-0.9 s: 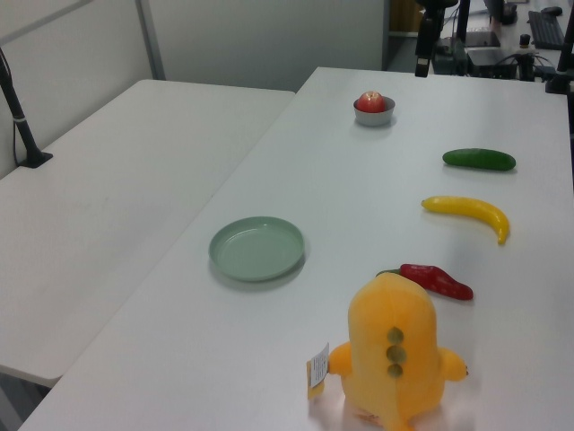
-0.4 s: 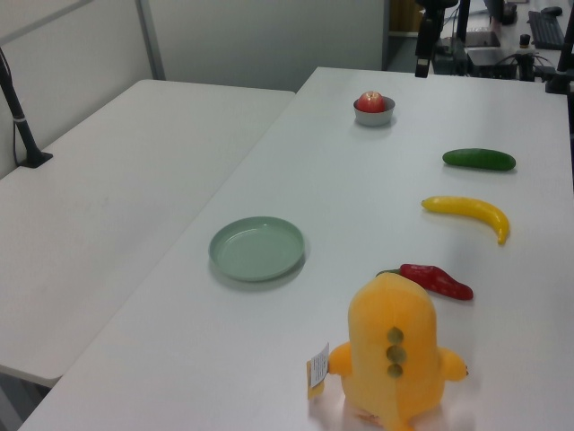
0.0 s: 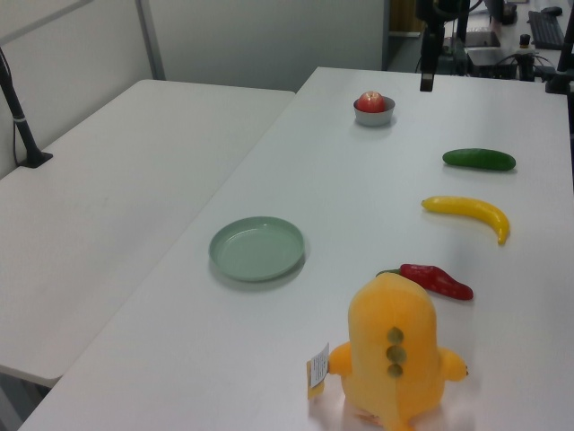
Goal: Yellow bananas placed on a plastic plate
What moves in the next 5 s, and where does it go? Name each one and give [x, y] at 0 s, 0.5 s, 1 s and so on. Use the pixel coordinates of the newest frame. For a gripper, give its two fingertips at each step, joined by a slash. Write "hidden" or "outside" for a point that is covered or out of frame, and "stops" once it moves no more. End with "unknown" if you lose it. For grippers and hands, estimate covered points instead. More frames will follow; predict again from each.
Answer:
yellow banana: [472, 211] [472, 211] [472, 211] [472, 211] [474, 209] [473, 205] [433, 170] [372, 150] [322, 178] [288, 205] [277, 225]
gripper: [430, 73]/[425, 91] [454, 120]/[456, 141] [482, 148]/[480, 168] [484, 178]/[478, 199] [480, 192]/[474, 211] [479, 202]/[477, 209] [442, 170]/[439, 176] [381, 152]/[374, 157] [329, 181]/[319, 185] [297, 209]/[286, 211] [286, 230]/[275, 232]

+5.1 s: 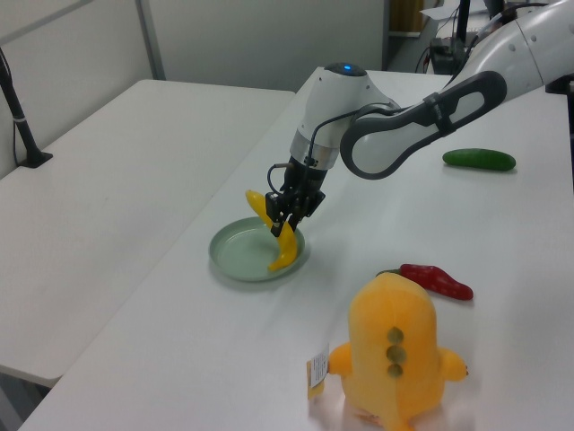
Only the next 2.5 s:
yellow banana: [276, 230] [271, 238] stops
gripper: [288, 233]/[275, 235] [296, 232]/[268, 237] [311, 184]/[278, 191] [382, 121]/[349, 134] [449, 91]/[424, 109] [435, 80]/[419, 97]

